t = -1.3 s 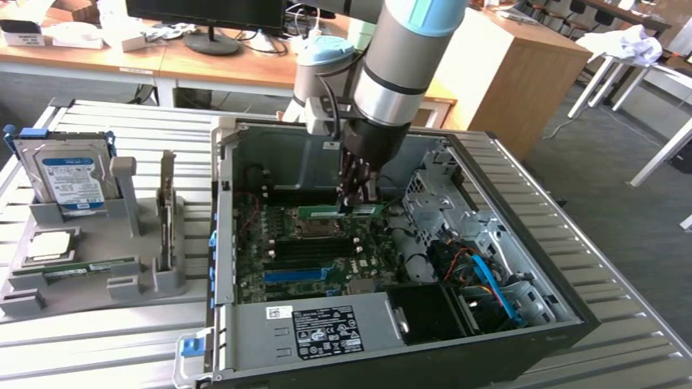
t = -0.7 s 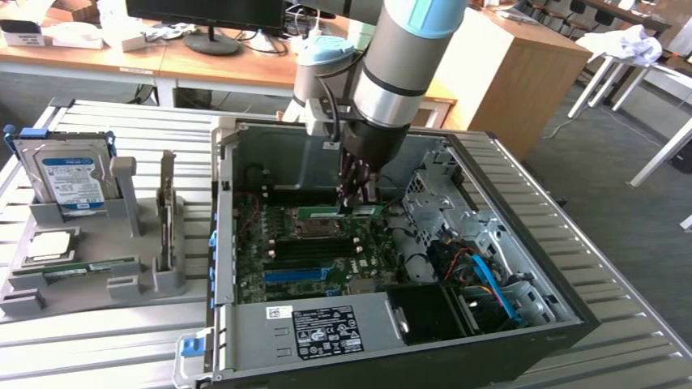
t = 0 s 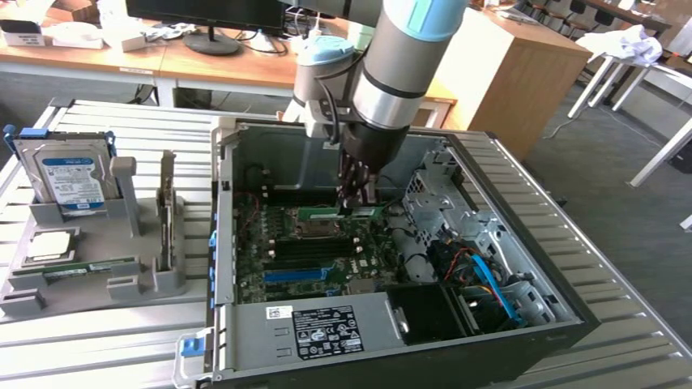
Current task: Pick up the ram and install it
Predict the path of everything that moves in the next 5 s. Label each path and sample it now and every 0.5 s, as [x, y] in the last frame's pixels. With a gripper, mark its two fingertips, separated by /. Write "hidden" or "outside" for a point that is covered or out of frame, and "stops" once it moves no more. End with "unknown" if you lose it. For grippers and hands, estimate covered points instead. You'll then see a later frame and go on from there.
green RAM stick: [339, 214] [339, 215] [338, 216] [334, 217] [331, 218] [327, 220] [327, 222] [326, 223] [325, 225] [324, 228] [322, 231]
gripper: [343, 213]/[343, 214] [343, 213]/[343, 214] [342, 214]/[342, 215] [338, 215]/[338, 216] [334, 217]/[334, 218] [332, 219]/[332, 220] [332, 220]/[332, 221] [331, 222]/[331, 223] [331, 224]/[331, 225] [330, 226]/[330, 227] [329, 230]/[329, 231]

